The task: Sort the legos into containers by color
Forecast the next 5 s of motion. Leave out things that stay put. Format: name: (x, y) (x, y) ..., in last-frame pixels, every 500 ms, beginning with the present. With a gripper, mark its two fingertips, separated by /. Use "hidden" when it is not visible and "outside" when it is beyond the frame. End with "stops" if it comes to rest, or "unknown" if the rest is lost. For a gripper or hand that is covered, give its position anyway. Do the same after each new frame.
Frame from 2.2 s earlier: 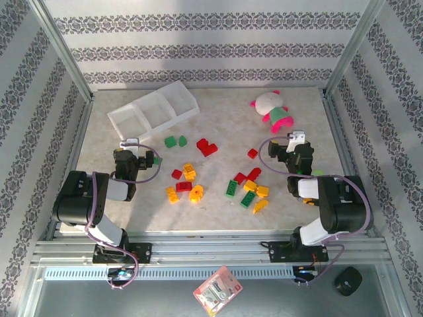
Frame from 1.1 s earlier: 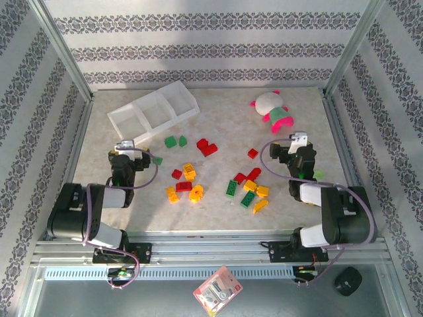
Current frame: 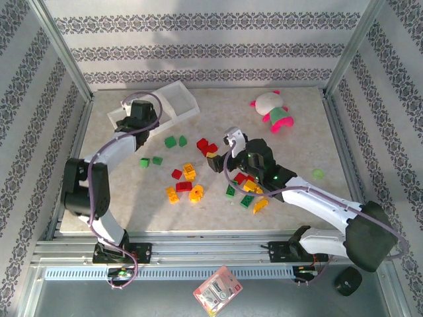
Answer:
white three-compartment tray: (154, 112) (158, 113) (165, 116) (173, 120) (187, 132) (192, 124) stops
green square lego: (171, 142) (171, 142) (171, 142) (172, 145) (176, 158) (176, 158) (176, 158) (176, 158) hidden hidden hidden
green rounded lego: (182, 141) (182, 141) (182, 141) (183, 144) (186, 158) (186, 158) (186, 158) (186, 158) hidden hidden hidden
red square lego: (202, 144) (202, 144) (202, 144) (202, 147) (202, 160) (202, 160) (202, 160) (202, 160) hidden hidden (202, 160)
red rectangular lego: (210, 150) (210, 150) (210, 150) (210, 152) (213, 160) stops
red oblong lego: (254, 174) hidden hidden hidden hidden hidden hidden (254, 174) (252, 171) (248, 163) (245, 154)
robot's left gripper: (126, 124)/(147, 116) (136, 119)/(146, 115) (143, 119)/(147, 118) (159, 123)/(163, 123) (171, 134)/(174, 134) (175, 125)/(179, 125) (168, 130)/(188, 127) (171, 119)/(194, 122) (199, 152)/(215, 170) (203, 156)/(218, 176) (190, 158)/(208, 175)
robot's right gripper: (209, 153)/(229, 139) (206, 156)/(224, 142) (205, 156)/(224, 143) (206, 157)/(225, 145) (206, 158)/(225, 146) (205, 159)/(224, 147) (213, 152)/(234, 144) (251, 152)/(272, 159) (253, 161)/(264, 173) (255, 167)/(258, 170) (251, 152)/(254, 154)

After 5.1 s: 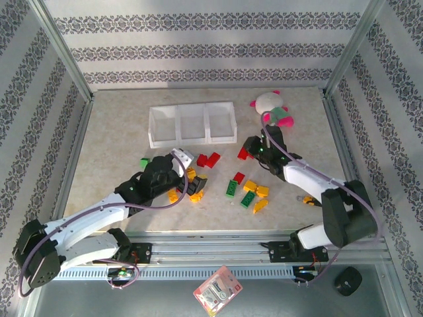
red oblong lego: (244, 153) (237, 141) (230, 129) (225, 119) stops
yellow round lego: (196, 193) (196, 193) (196, 193) (196, 193) (196, 193) (196, 192) (196, 182) (196, 177) hidden (198, 129) (199, 125)
robot's left gripper: (186, 159)/(205, 175) (173, 162)/(195, 174) (169, 163)/(192, 172) (171, 166)/(195, 170) (185, 184)/(200, 189) (192, 191)/(204, 195) (194, 191)/(201, 194) (194, 149)/(202, 151) (194, 125)/(202, 126) (188, 124)/(206, 127) (165, 136)/(188, 140)
robot's right gripper: (247, 143)/(250, 145) (229, 112)/(232, 113) (220, 103)/(230, 106) (227, 121)/(244, 122) (239, 162)/(258, 159) (240, 164)/(259, 161) (241, 162)/(260, 159) (236, 164)/(255, 161) (236, 164)/(255, 161) (240, 167)/(260, 166) (234, 176)/(254, 175)

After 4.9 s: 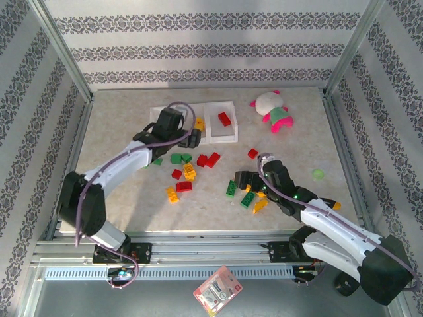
small green lego: (157, 160) (157, 160) hidden hidden hidden hidden (161, 133) hidden (161, 133) stops
robot's left gripper: (173, 130)/(195, 134) (145, 151)/(164, 152) (152, 158)/(165, 159) (154, 158)/(161, 159) (154, 125)/(162, 125) (162, 122)/(169, 122) (152, 124)/(174, 124) (178, 151)/(199, 162) (198, 174)/(215, 192) (197, 172)/(215, 189) (193, 170)/(212, 186)
robot's right gripper: (238, 174)/(258, 175) (211, 176)/(230, 169) (200, 179)/(219, 170) (199, 178)/(218, 169) (199, 174)/(218, 165) (205, 170)/(224, 162) (219, 163)/(240, 158) (238, 151)/(258, 144) (245, 156)/(261, 147) (248, 156)/(255, 152) (242, 144)/(247, 141)

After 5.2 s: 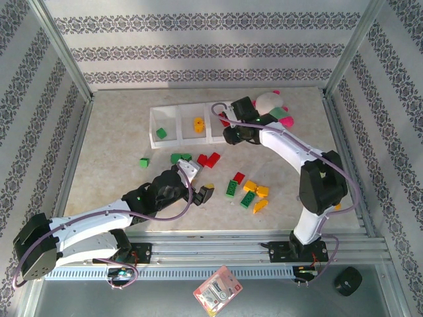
robot's left gripper: (192, 169)/(212, 185) (189, 167)/(210, 181) (178, 165)/(202, 175) (182, 159)/(205, 161) (182, 166)/(198, 162) (186, 168)/(195, 166) (187, 169)/(193, 168) (191, 134)/(197, 132) (188, 118)/(194, 117) (181, 121)/(200, 120) (162, 140)/(186, 137)
robot's right gripper: (229, 136)/(234, 133) (221, 121)/(226, 120) (222, 124)/(240, 120) (233, 158)/(252, 148) (238, 166)/(258, 156) (238, 168)/(258, 157) (238, 168)/(258, 158) (236, 169)/(256, 159) (236, 168)/(256, 158) (234, 170)/(253, 160) (227, 178)/(248, 174)

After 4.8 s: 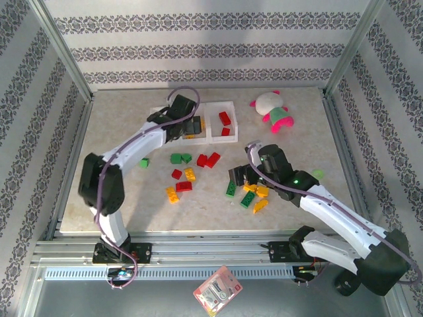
long dark green lego: (231, 188) (231, 188) hidden hidden hidden hidden (172, 133) stops
robot's left gripper: (171, 127)/(194, 125) (149, 160)/(173, 155) (145, 166)/(169, 160) (150, 166)/(174, 165) (153, 164)/(175, 174) (150, 168)/(172, 179) (147, 166)/(169, 176) (142, 166)/(166, 169) (132, 168)/(151, 167) (139, 160)/(151, 159) (141, 159)/(147, 159)
robot's right gripper: (231, 171)/(251, 164) (226, 186)/(246, 187) (224, 187)/(238, 189) (224, 183)/(230, 183) (188, 144)/(193, 143) (162, 126)/(168, 125) (163, 127)/(178, 124) (186, 139)/(206, 132) (186, 169)/(200, 153) (185, 176)/(199, 158) (185, 177)/(199, 160)

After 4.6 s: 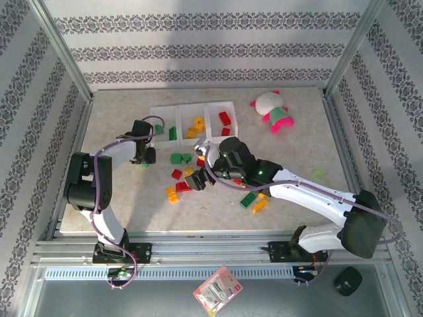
small bright green lego: (144, 162) (143, 158) hidden hidden hidden (165, 137) (165, 137) (165, 137) (165, 137) hidden hidden
robot's left gripper: (140, 159)/(150, 159) (141, 156)/(147, 156) (146, 129)/(152, 128) (154, 117)/(164, 116) (148, 123)/(172, 123) (156, 173)/(181, 171) (158, 194)/(181, 188) (166, 197)/(183, 192) (166, 199)/(175, 196) (177, 179)/(184, 177) (190, 132)/(197, 131)
robot's right gripper: (185, 176)/(199, 159) (185, 177)/(199, 160) (186, 167)/(203, 151) (186, 161)/(205, 147) (192, 164)/(212, 150) (210, 172)/(229, 158) (214, 173)/(233, 159) (215, 171)/(234, 159) (216, 172)/(236, 160) stops

